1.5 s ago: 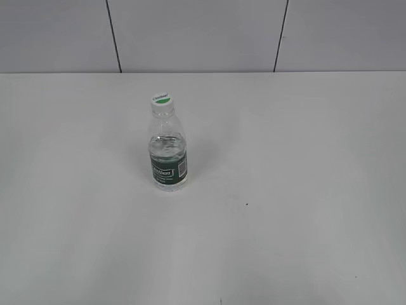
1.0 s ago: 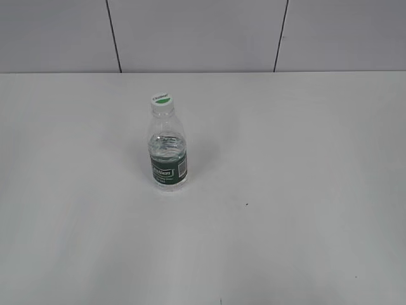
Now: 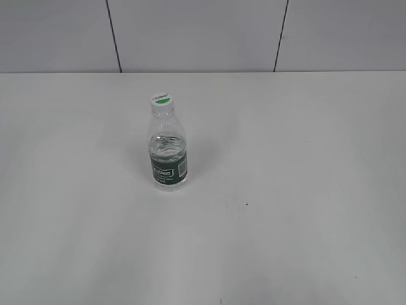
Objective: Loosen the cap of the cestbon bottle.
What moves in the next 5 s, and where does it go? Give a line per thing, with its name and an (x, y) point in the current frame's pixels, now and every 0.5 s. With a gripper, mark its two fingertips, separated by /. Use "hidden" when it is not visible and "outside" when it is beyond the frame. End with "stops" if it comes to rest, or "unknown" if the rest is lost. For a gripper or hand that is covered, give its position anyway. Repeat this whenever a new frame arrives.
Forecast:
robot's left gripper: outside outside outside outside/(7, 93) (7, 80)/(31, 86) (57, 101)/(68, 115) (100, 129)/(109, 152) (128, 139)/(136, 163) (159, 141)/(165, 166) (177, 144)/(184, 168) (178, 150)/(182, 168)

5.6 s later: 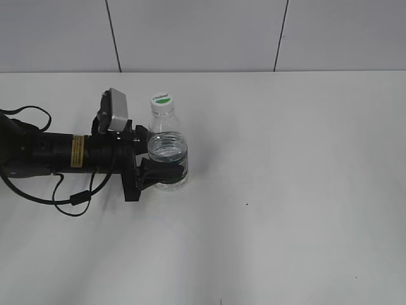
robot's right gripper: outside outside outside (319, 60)/(343, 52) (207, 77)/(230, 68) (157, 82)/(180, 73) (156, 94)/(177, 84) (154, 100)/(177, 88) (153, 116)/(175, 104) (158, 114)/(172, 104) (171, 115)/(162, 99)

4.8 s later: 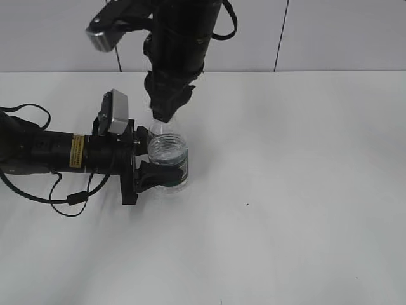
white and green bottle cap: (162, 106) (162, 105) (153, 85) (166, 56) (214, 28) (306, 43) (342, 102) (339, 145) (327, 160) (320, 166) (318, 168)
robot's left gripper: (179, 156)/(182, 175) (179, 156)/(182, 175) (179, 156)/(182, 175) (179, 156)/(182, 175) (179, 156)/(182, 175) (179, 156)/(182, 175) (179, 156)/(182, 175) (179, 156)/(182, 175) (179, 156)/(182, 175) (179, 156)/(182, 175) (170, 158)/(173, 181)
robot's right gripper: (165, 116)/(169, 100) (173, 113)/(159, 98) (162, 97)/(148, 81) (155, 64)/(165, 49) (195, 31)/(215, 25) (298, 46)/(318, 42) (340, 116)/(359, 113) (330, 153)/(347, 150) (314, 162)/(330, 161) (305, 170)/(336, 166) (307, 174)/(337, 170)

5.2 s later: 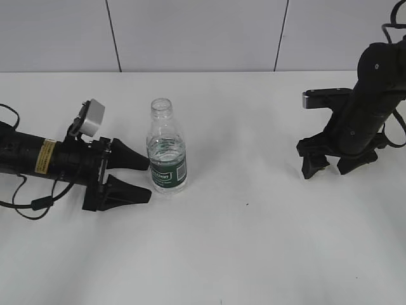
robot's left gripper: (152, 169)/(151, 192) (108, 127)/(110, 149) (34, 52)/(54, 71) outside outside outside outside outside outside stops
robot's right gripper: (308, 176)/(338, 171) (313, 146)/(344, 140) (324, 89)/(355, 78) (368, 65)/(403, 49) (388, 85)/outside (382, 78)/outside (405, 102)/outside outside outside outside outside

